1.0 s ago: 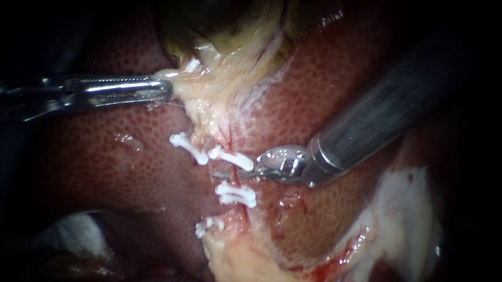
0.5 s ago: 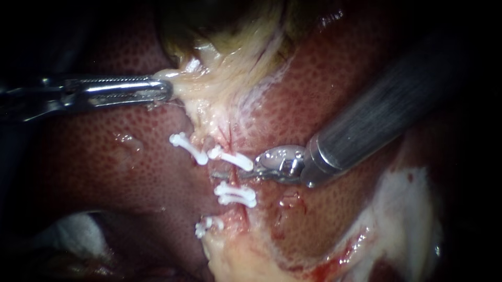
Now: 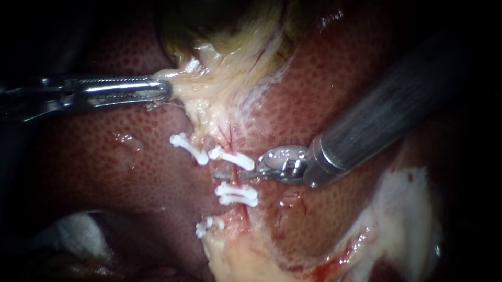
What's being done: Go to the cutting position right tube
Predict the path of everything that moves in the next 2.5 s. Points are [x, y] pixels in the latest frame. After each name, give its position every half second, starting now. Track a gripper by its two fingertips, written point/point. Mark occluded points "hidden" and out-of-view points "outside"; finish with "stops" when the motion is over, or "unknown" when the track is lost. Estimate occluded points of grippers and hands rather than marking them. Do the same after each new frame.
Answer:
right gripper: [217, 172]/[216, 178] [223, 167]/[222, 186] [249, 157]/[256, 178] [251, 160]/[257, 192] [238, 168]/[239, 200] [225, 176]/[221, 209]

